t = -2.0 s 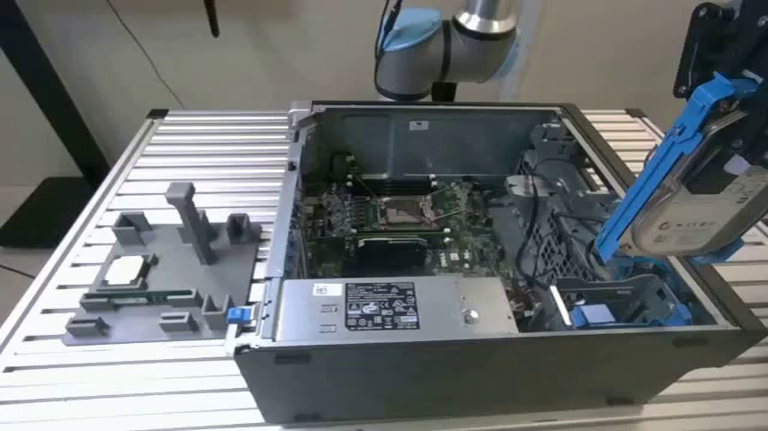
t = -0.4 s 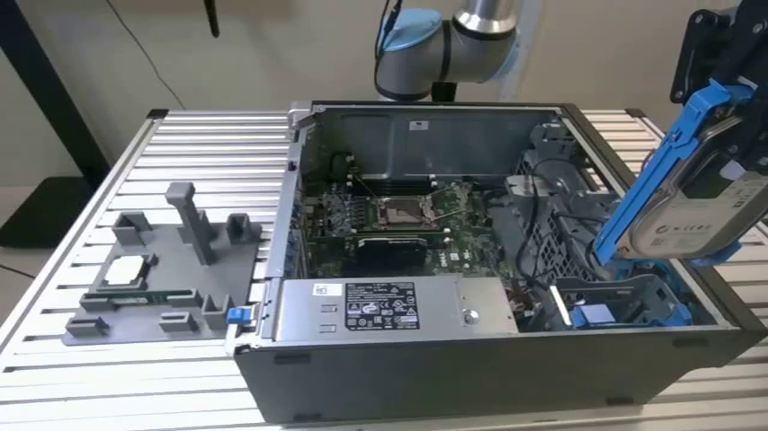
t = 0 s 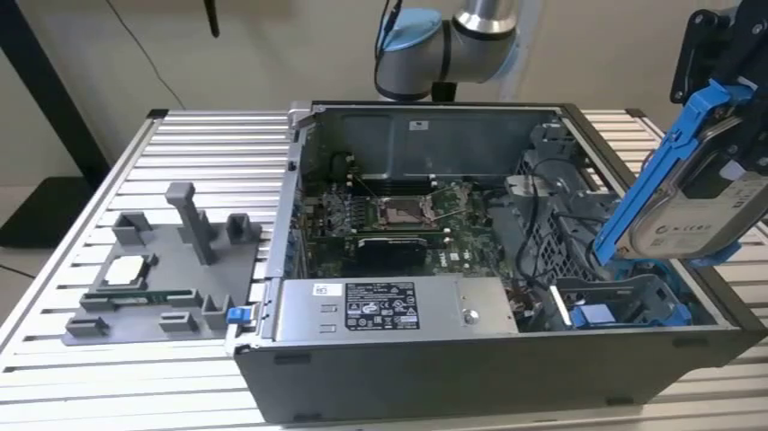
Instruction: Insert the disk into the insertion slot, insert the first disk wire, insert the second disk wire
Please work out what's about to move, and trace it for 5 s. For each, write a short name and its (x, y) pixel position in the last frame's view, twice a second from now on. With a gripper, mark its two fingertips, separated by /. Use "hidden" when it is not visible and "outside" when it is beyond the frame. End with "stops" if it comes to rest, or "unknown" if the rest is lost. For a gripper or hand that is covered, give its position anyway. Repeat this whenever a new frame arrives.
hard disk in blue caddy: (710, 183) (710, 185) (708, 189) (703, 195) (701, 199) (698, 202) (695, 208) (691, 213) (686, 220) (681, 225) (676, 230)
gripper: (686, 185)/(686, 185) (685, 185)/(685, 185) (683, 189)/(683, 189) (679, 194)/(679, 194) (676, 199)/(676, 199) (673, 203)/(673, 203) (669, 207)/(669, 207) (665, 213)/(665, 213) (660, 219)/(660, 219) (656, 225)/(656, 225) (649, 231)/(649, 231)

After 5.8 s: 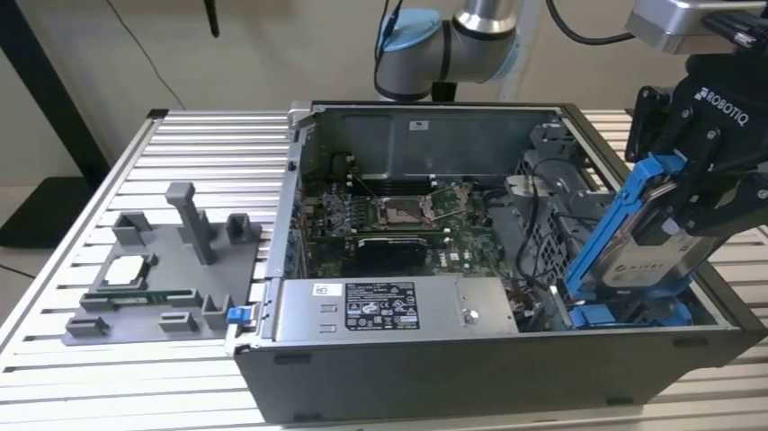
hard disk in blue caddy: (668, 237) (664, 241) (659, 245) (655, 249) (649, 256) (642, 263) (639, 266) (633, 274) (618, 291) (599, 315) (590, 326)
gripper: (637, 233)/(637, 233) (631, 236)/(631, 236) (629, 239)/(629, 239) (625, 245)/(625, 245) (620, 252)/(620, 252) (616, 257)/(616, 257) (613, 262)/(613, 262) (612, 263)/(612, 263) (597, 219)/(647, 294) (598, 218)/(648, 292) (601, 212)/(653, 287)

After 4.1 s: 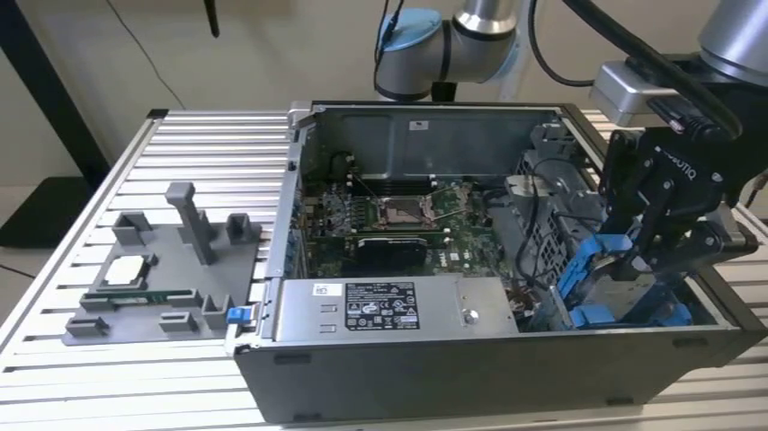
hard disk in blue caddy: (616, 295) (595, 320) (590, 326) stops
gripper: (597, 219)/(646, 294) (598, 217)/(649, 291) (601, 211)/(653, 286) (599, 206)/(649, 279) (594, 196)/(641, 267) (591, 188)/(636, 257) (595, 183)/(639, 249) (595, 187)/(640, 252) stops

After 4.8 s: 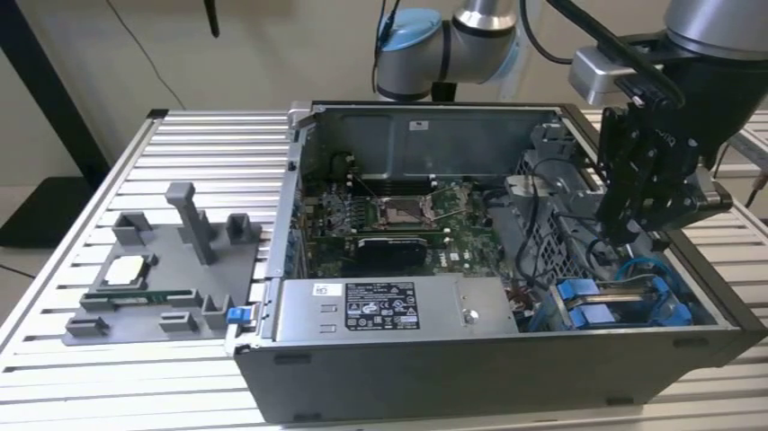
gripper: (598, 191)/(644, 256) (597, 191)/(643, 256) (597, 191)/(642, 256) (613, 230)/(613, 230) (613, 230)/(613, 230) (613, 230)/(613, 230) (613, 230)/(613, 230) (615, 231)/(615, 231) (621, 235)/(621, 235) (625, 240)/(625, 240) (629, 247)/(629, 247)

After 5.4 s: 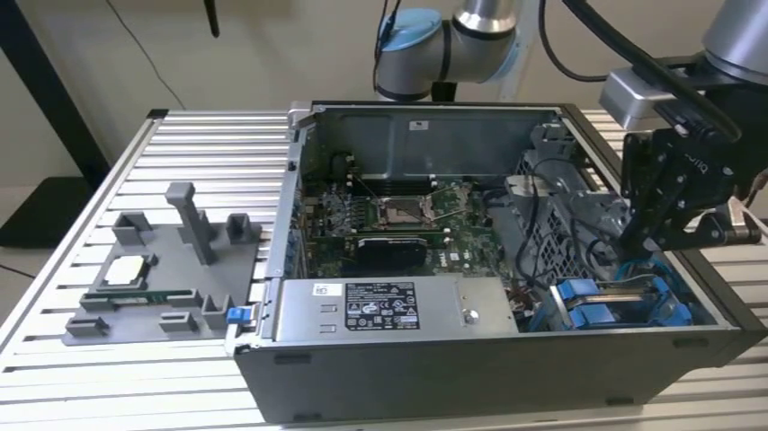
gripper: (632, 253)/(632, 253) (634, 260)/(634, 260) (635, 263)/(635, 263) (632, 262)/(632, 262) (634, 262)/(634, 262) (633, 263)/(633, 263) (634, 264)/(634, 264) (635, 264)/(635, 264) (640, 265)/(640, 265) (640, 270)/(640, 270) (641, 272)/(641, 272)

